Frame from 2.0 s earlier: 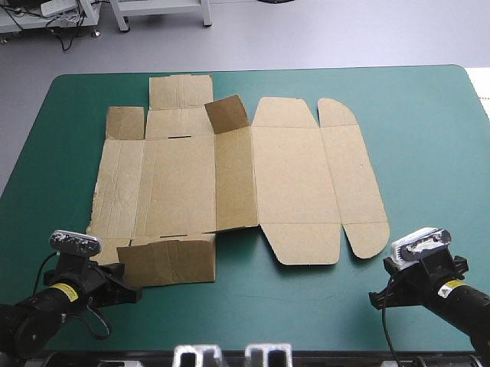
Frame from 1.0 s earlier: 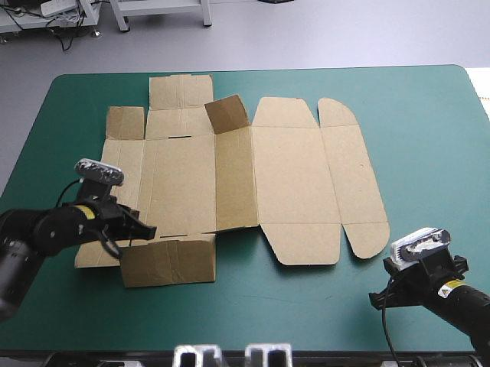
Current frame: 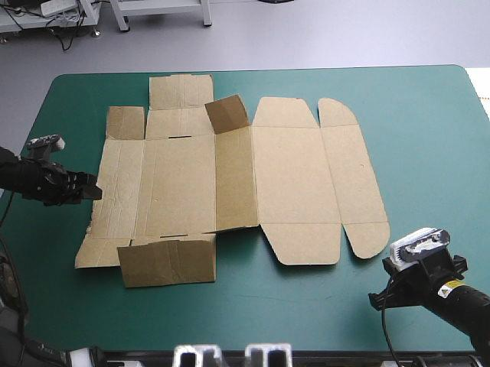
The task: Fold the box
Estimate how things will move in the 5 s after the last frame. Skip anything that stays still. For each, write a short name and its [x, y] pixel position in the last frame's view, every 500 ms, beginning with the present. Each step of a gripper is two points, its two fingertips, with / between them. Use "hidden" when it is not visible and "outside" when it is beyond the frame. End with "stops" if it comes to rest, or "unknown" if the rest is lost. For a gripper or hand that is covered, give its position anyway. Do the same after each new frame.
brown cardboard box: [234, 180] [234, 180] [234, 180] [245, 177] [266, 161] [291, 158] [245, 236] [246, 235] [245, 234] stops
left gripper: [102, 193]/[92, 196] [101, 201]/[85, 210] [126, 203]/[110, 213] [140, 199]/[137, 203] [154, 138]/[151, 141] [183, 101]/[180, 104] [197, 138]/[197, 133] [195, 144]/[195, 139] [192, 143]/[193, 138] [190, 141]/[191, 136] [188, 139]/[189, 135]
right gripper: [387, 267]/[384, 260] [387, 268]/[384, 261] [387, 268]/[384, 261] [386, 267]/[383, 260] [381, 259]/[378, 252] [386, 227]/[383, 219] [394, 175]/[390, 168] [382, 125]/[379, 117] [363, 126]/[360, 119] [344, 129]/[341, 123] [324, 132]/[321, 127]

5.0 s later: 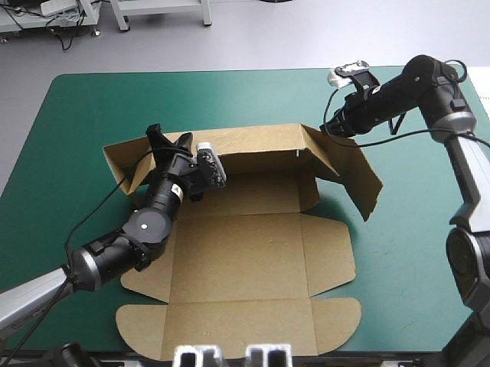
brown cardboard box: [241, 232] [238, 237] [235, 241] [233, 246] [233, 246] [233, 246] [236, 246] [240, 246] [250, 245] stops
left gripper: [188, 139]/[189, 135] [192, 142]/[193, 138] [196, 146]/[197, 141] [203, 151]/[204, 146] [204, 151]/[204, 147] [204, 151]/[204, 147] [205, 150]/[206, 146] [207, 149]/[207, 145] [215, 154]/[215, 150] [213, 158]/[213, 154] [208, 161]/[209, 156]
right gripper: [324, 132]/[321, 127] [324, 158]/[323, 151] [325, 183]/[324, 175] [324, 198]/[325, 190] [322, 199]/[324, 191] [308, 221]/[323, 196] [304, 210]/[322, 185] [300, 198]/[322, 174] [297, 194]/[321, 171] [298, 193]/[322, 172] [303, 190]/[321, 173]

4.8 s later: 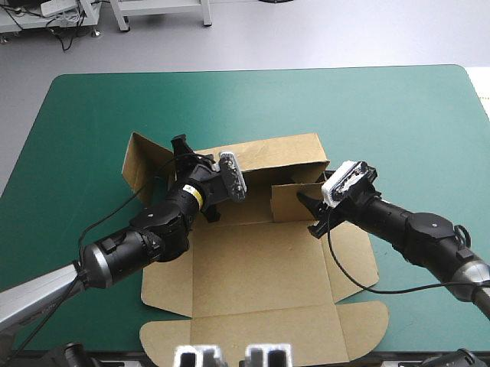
brown cardboard box: [253, 244] [253, 244] [251, 246] [252, 250] [255, 253] [263, 256] [282, 246] [287, 239] [286, 235] [285, 232] [287, 231]
left gripper: [208, 160]/[209, 155] [208, 162]/[209, 157] [201, 178]/[205, 162] [213, 219]/[213, 190] [144, 182]/[143, 163] [66, 136]/[67, 129] [76, 144]/[77, 138] [83, 144]/[84, 138] [81, 150]/[83, 144] [79, 158]/[80, 152] [83, 161]/[84, 156]
right gripper: [297, 194]/[321, 173] [311, 183]/[322, 173] [313, 181]/[320, 174] [311, 182]/[318, 175] [314, 186]/[320, 179] [329, 187]/[334, 180] [327, 155]/[333, 148] [311, 137]/[318, 131] [305, 151]/[317, 143] [301, 169]/[318, 161] [299, 163]/[313, 157]

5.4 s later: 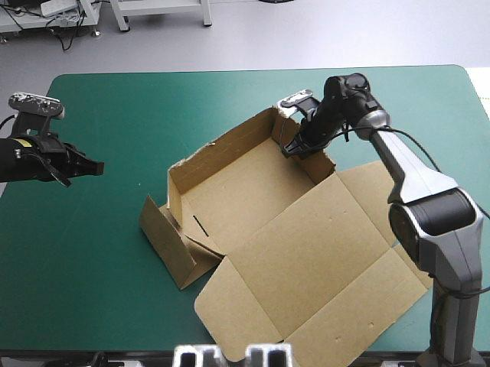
brown cardboard box: [295, 232] [299, 169] [300, 166] [306, 164] [319, 150] [311, 152] [295, 156] [266, 157] [249, 173] [251, 187] [258, 203]
left gripper: [83, 158]/[84, 154] [87, 151]/[88, 146] [119, 141]/[119, 136] [164, 133]/[164, 128] [199, 128]/[199, 123] [204, 127]/[204, 121] [208, 128]/[207, 121] [194, 108]/[187, 108] [181, 119]/[166, 119] [172, 126]/[157, 127] [168, 144]/[156, 146]
right gripper: [302, 156]/[310, 151] [353, 86]/[361, 82] [364, 75]/[373, 72] [363, 83]/[372, 79] [381, 67]/[390, 64] [363, 69]/[372, 66] [338, 71]/[345, 69] [318, 77]/[325, 75] [296, 83]/[304, 81] [287, 90]/[294, 88] [286, 104]/[293, 101]

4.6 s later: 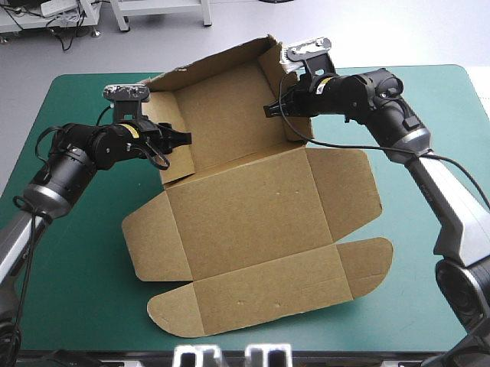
brown cardboard box: [253, 189] [259, 205] [252, 237] [258, 249] [255, 251] [255, 252] [255, 252] [255, 252] [255, 251] [279, 235] [303, 219]
left gripper: [171, 126]/[156, 128] [167, 147]/[156, 149] [171, 182]/[161, 185] [183, 192]/[173, 196] [184, 192]/[174, 196] [186, 173]/[164, 176] [127, 171]/[107, 175] [91, 197]/[78, 202] [102, 242]/[96, 245] [98, 240]/[93, 246] [95, 239]/[91, 246]
right gripper: [286, 91]/[294, 89] [286, 106]/[293, 103] [286, 149]/[295, 146] [292, 167]/[301, 164] [292, 177]/[302, 174] [279, 183]/[308, 175] [281, 156]/[306, 160] [287, 147]/[307, 153] [291, 172]/[304, 167] [310, 156]/[321, 152] [330, 141]/[339, 138]

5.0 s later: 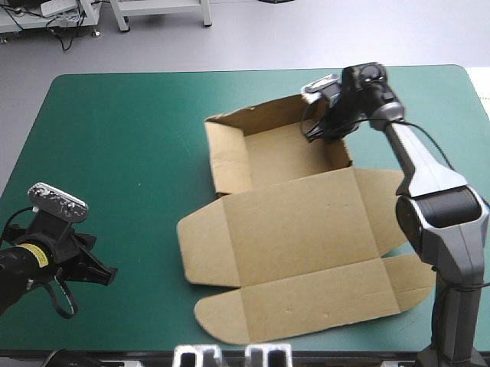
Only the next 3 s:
brown cardboard box: [301, 219] [347, 206] [393, 193] [413, 188] stops
left gripper: [95, 239]/[91, 246] [94, 238]/[90, 246] [92, 237]/[88, 246] [92, 237]/[87, 245] [91, 237]/[86, 245] [94, 238]/[90, 246] [107, 254]/[103, 261]
right gripper: [328, 141]/[336, 138] [390, 142]/[399, 141] [452, 143]/[461, 144] outside [460, 55]/[485, 59] [380, 100]/[395, 99] [393, 239]/[392, 233]

